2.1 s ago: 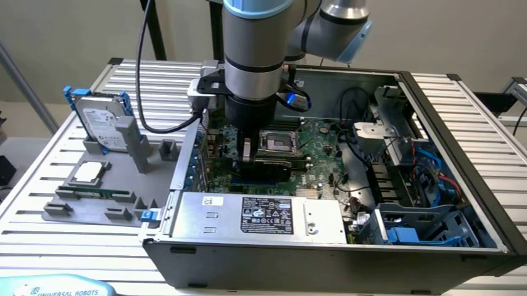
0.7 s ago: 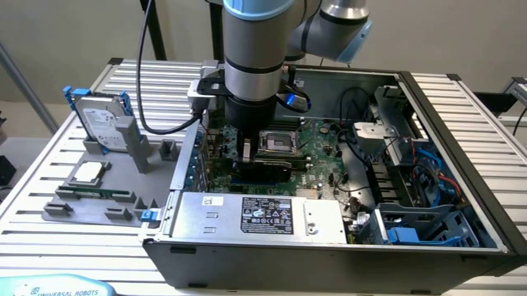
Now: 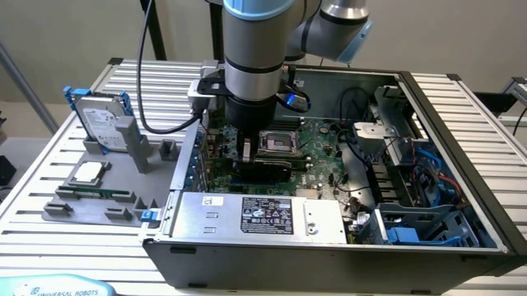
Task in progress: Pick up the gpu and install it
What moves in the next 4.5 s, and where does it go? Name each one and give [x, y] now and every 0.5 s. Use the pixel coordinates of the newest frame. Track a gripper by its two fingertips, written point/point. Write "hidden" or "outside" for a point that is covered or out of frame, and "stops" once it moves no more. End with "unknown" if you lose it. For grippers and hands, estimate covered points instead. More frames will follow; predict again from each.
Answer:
gripper: [246, 165]/[245, 173] [246, 165]/[245, 172] [246, 166]/[245, 173] [246, 166]/[245, 174] [246, 166]/[245, 174] [246, 166]/[245, 174] [246, 166]/[245, 174] [246, 164]/[245, 175] [246, 160]/[245, 170] [246, 154]/[245, 164]

